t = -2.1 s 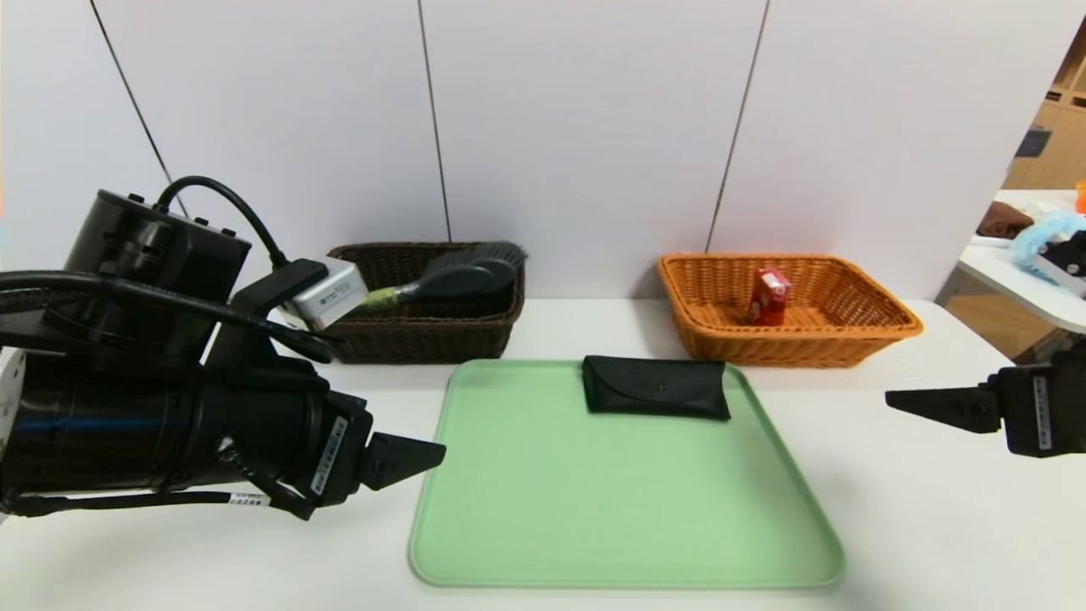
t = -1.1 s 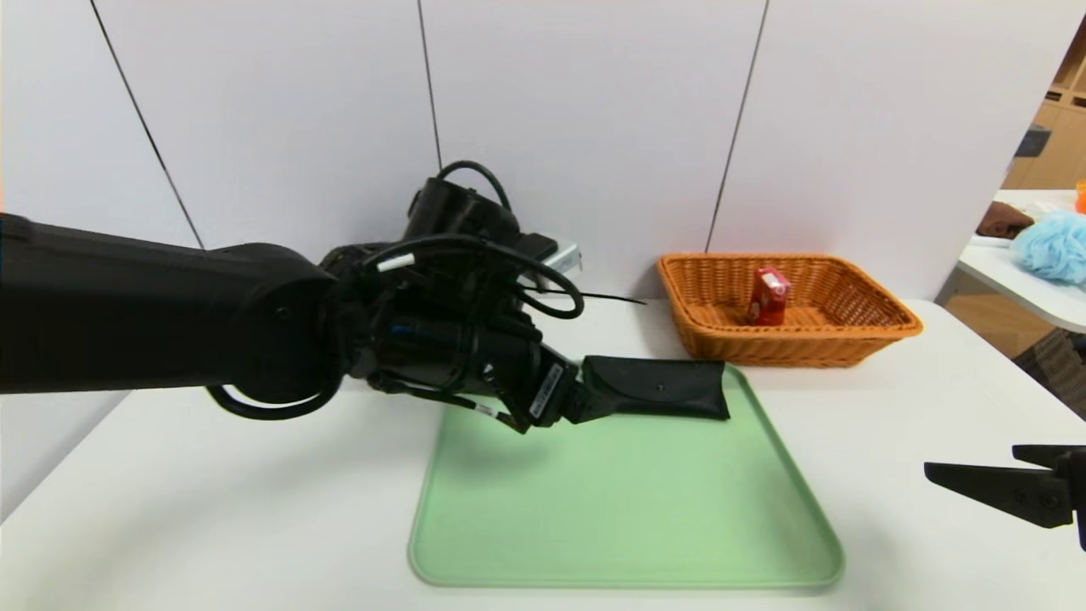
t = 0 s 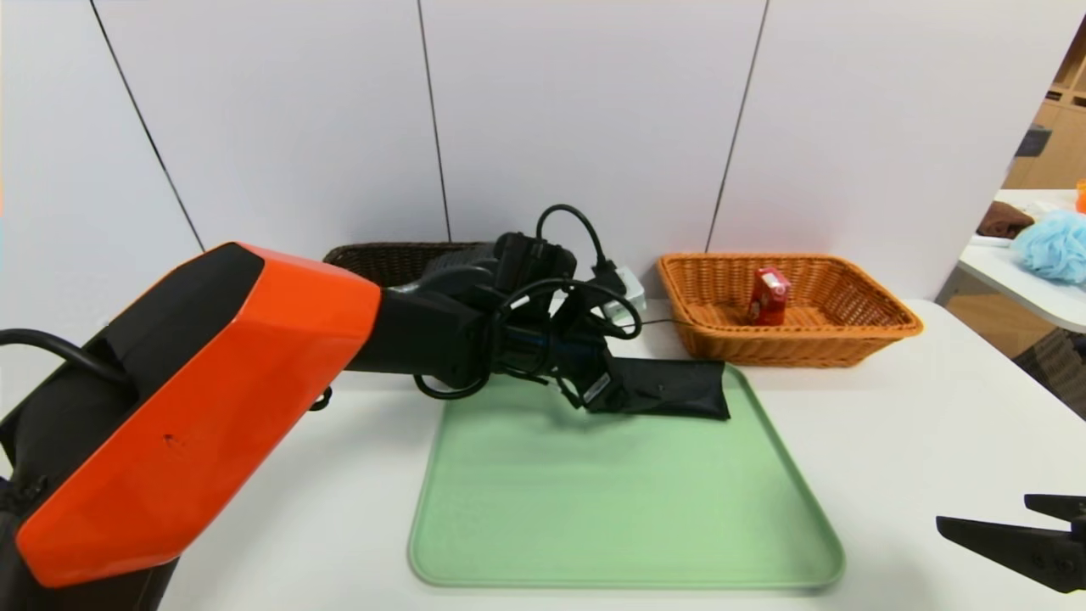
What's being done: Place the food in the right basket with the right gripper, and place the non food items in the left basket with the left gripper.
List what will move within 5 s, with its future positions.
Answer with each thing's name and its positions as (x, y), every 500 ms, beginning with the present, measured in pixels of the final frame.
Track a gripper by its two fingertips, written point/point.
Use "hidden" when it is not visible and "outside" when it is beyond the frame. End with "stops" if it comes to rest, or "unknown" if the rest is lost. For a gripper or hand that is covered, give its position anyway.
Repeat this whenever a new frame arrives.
black glasses case: (655, 387) (655, 387) (658, 388) (658, 389) (658, 389) (658, 386) (658, 385) (642, 382) (628, 379) (619, 382) (605, 379)
robot's left gripper: (629, 328)/(668, 392) (630, 347)/(663, 411) (638, 352)/(670, 413) (638, 357)/(670, 417) (639, 355)/(672, 415) (646, 366)/(664, 399) (648, 367)/(663, 395) (640, 360)/(653, 386) (632, 356)/(641, 373) (627, 367)/(633, 382) (616, 368)/(622, 382)

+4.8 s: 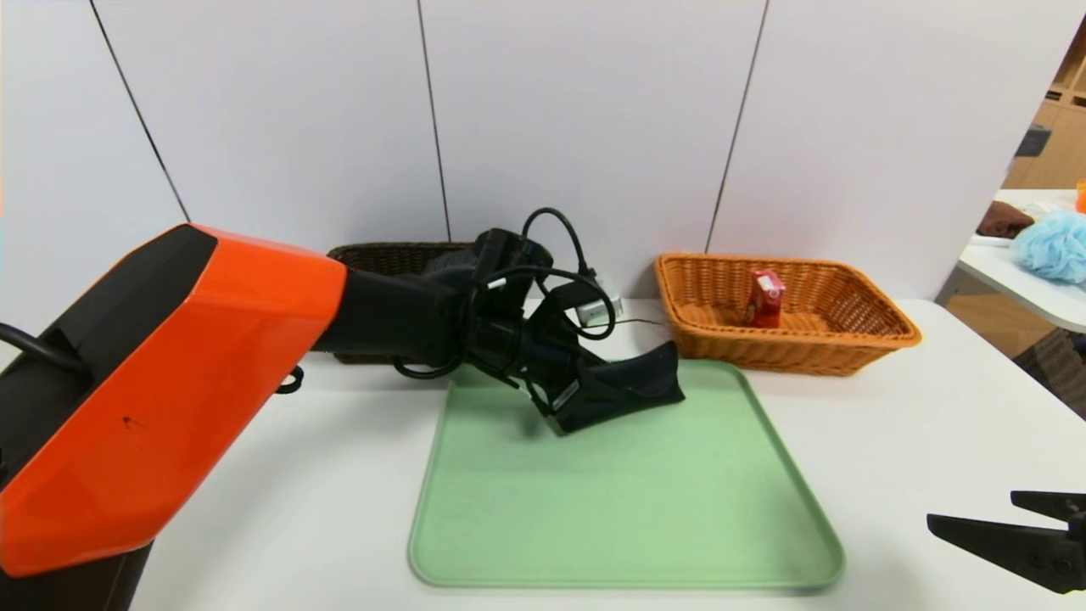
black glasses case: (614, 387) (590, 367) (548, 295) (453, 220) (399, 210) (373, 216) (368, 235) (367, 252) (364, 261) stops
robot's left gripper: (623, 370)/(629, 384) (597, 354)/(604, 368) (550, 283)/(558, 295) (445, 205)/(454, 213) (388, 193)/(397, 200) (358, 202)/(365, 211) (357, 221)/(363, 231) (356, 244)/(361, 252) (354, 255)/(359, 263) stops

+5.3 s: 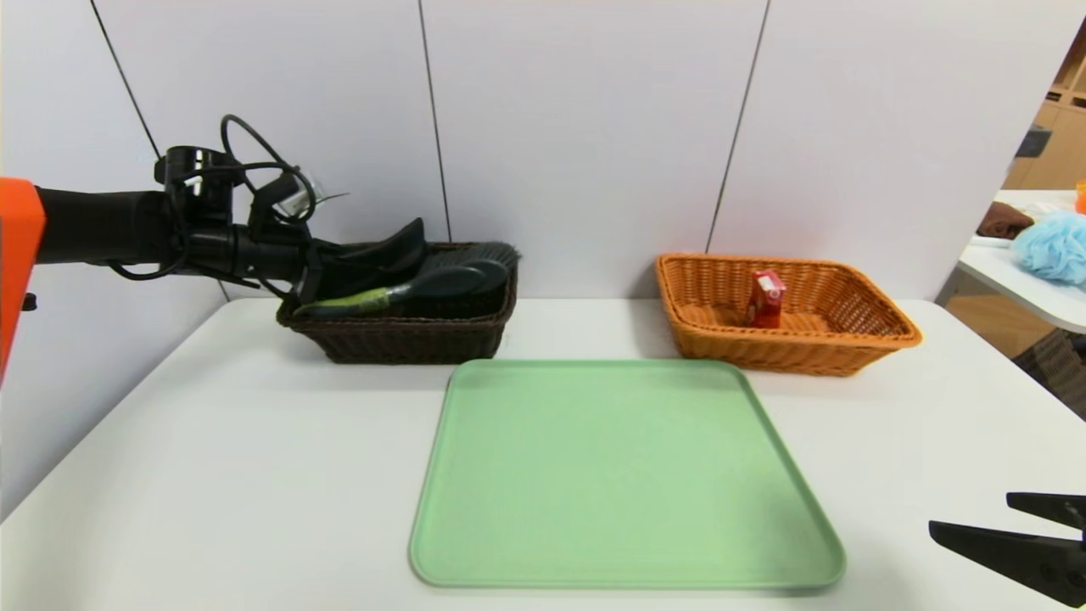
robot's left gripper: (366, 254)/(370, 260) (361, 236)/(377, 266) (340, 187)/(370, 217) (260, 181)/(318, 196) (185, 249)/(269, 250) (134, 305)/(231, 305) (90, 348)/(195, 352) (51, 418)/(163, 427) (31, 496)/(142, 518) (7, 558)/(120, 592) (9, 585)/outside
robot's right gripper: (945, 510)/(1029, 482) (947, 511)/(1031, 482) (955, 497)/(1039, 468) (1007, 479)/outside (1080, 471)/outside outside outside outside outside outside outside

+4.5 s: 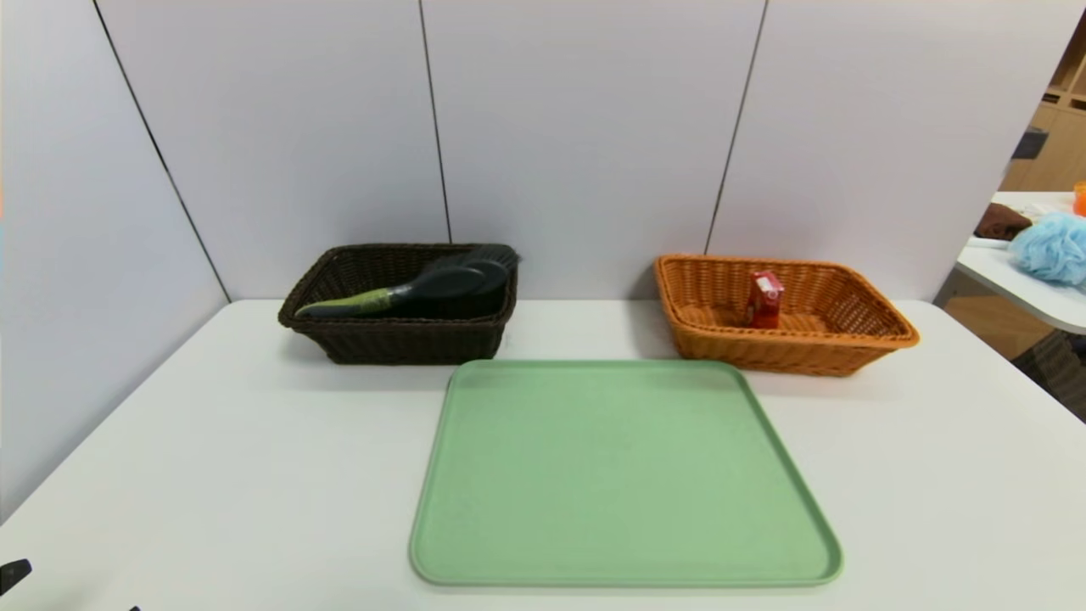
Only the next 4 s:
robot's left gripper: (7, 553)/(120, 586) (8, 585)/outside (33, 602)/outside outside outside outside outside stops

